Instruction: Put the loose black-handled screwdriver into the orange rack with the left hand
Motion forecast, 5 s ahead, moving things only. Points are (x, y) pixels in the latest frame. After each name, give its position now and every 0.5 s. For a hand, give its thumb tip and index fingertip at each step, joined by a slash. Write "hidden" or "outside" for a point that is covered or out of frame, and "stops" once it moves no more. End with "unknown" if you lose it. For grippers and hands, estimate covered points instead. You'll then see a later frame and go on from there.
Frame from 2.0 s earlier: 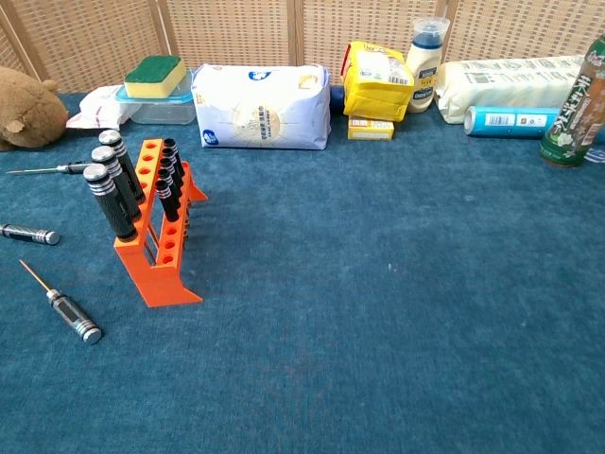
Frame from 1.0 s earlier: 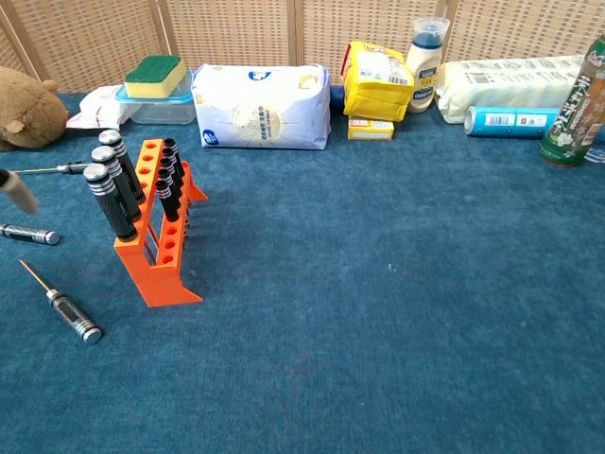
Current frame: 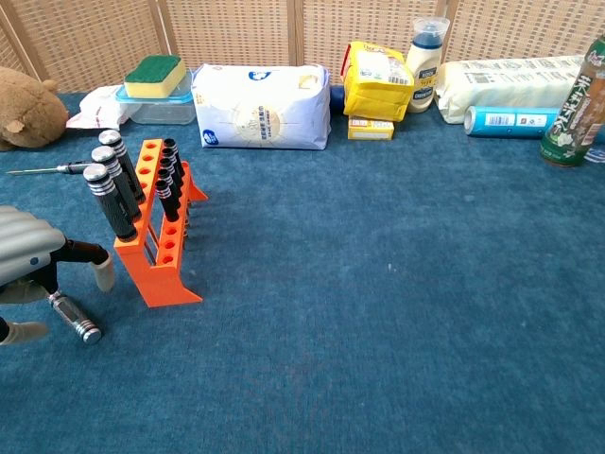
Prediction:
black-handled screwdriver: (66, 308) (66, 308) (66, 308) (66, 308) (66, 308) (76, 307) (54, 277) (28, 234) (15, 186) (13, 128) (35, 93)
left robot hand: (46, 329)/(107, 289) (57, 332)/(111, 301) (65, 337)/(114, 312) (71, 340)/(108, 323) (75, 335)/(109, 321) (73, 339)/(97, 332) (37, 305)/(65, 295) (3, 242)/(24, 240) outside outside outside

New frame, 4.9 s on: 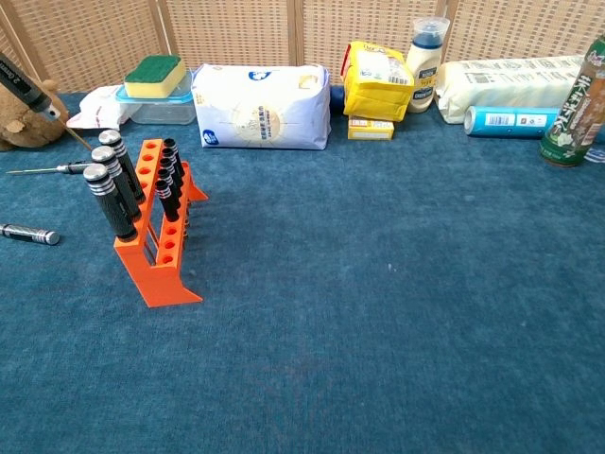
black-handled screwdriver: (33, 96) (42, 80) (47, 88) (50, 91) (53, 93) (65, 95) (67, 92) (69, 93) (72, 97) (75, 101) (90, 114)
left robot hand: outside (0, 36)/(0, 11) (0, 42)/(3, 22) (0, 43)/(11, 28) (0, 45)/(17, 33) (13, 54)/(32, 37) (13, 51)/(32, 33) (16, 50)/(36, 33) (21, 55)/(41, 38) (28, 63)/(47, 47) (49, 80)/(68, 65)

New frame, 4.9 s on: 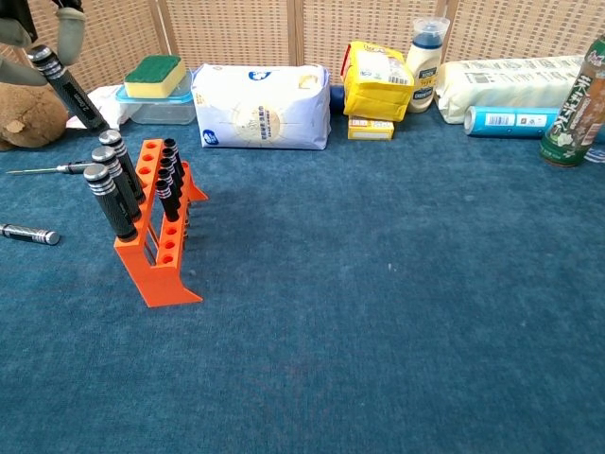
black-handled screwdriver: (89, 113) (96, 118) (117, 128) (123, 139) (125, 149) (126, 155) stops
left robot hand: (45, 78)/(65, 63) (61, 86)/(80, 72) (93, 99)/(113, 86) (98, 113)/(118, 99) (98, 124)/(118, 110) (99, 130)/(117, 116) (95, 133)/(114, 122) (100, 127)/(147, 103) (100, 92)/(158, 27) (84, 109)/(143, 37) (77, 123)/(137, 45)

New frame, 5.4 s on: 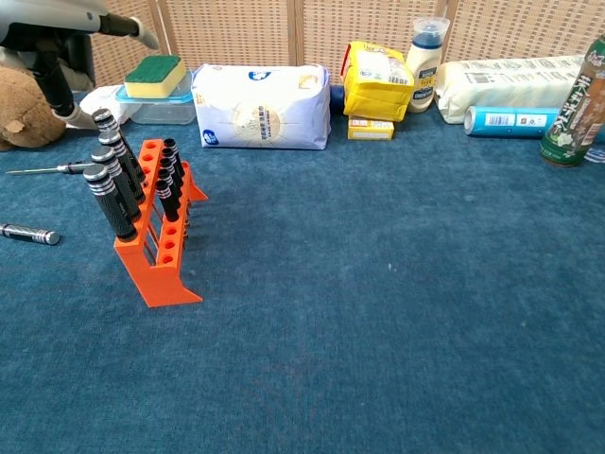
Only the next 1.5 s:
left robot hand: (100, 125)/(157, 46) (96, 99)/(153, 22) (71, 72)/(118, 0) outside

